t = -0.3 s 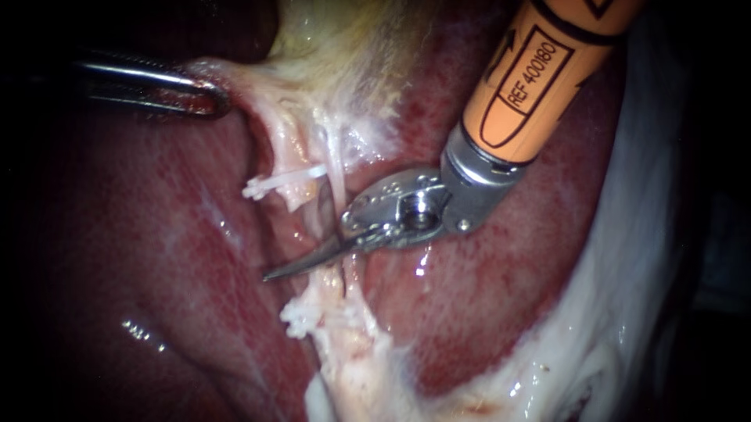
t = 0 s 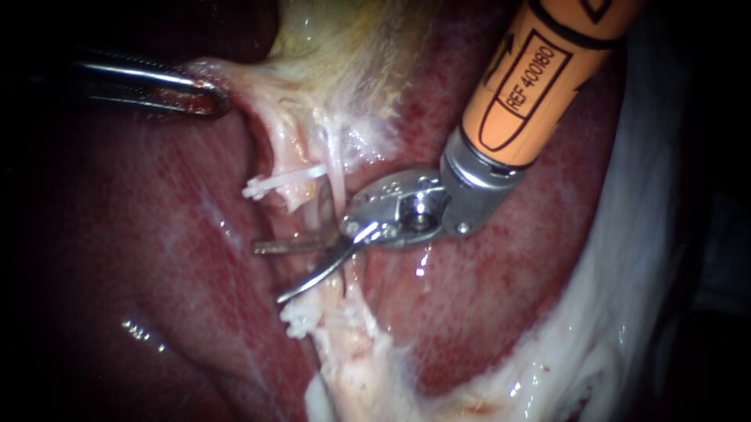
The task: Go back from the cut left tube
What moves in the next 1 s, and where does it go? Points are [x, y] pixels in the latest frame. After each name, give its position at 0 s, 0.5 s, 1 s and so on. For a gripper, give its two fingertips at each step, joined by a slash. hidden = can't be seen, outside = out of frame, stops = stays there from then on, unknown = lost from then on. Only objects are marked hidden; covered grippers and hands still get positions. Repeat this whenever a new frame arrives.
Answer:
right gripper (curved scissors): [253, 249]/[278, 301] [300, 250]/[318, 308] [449, 218]/[458, 290]

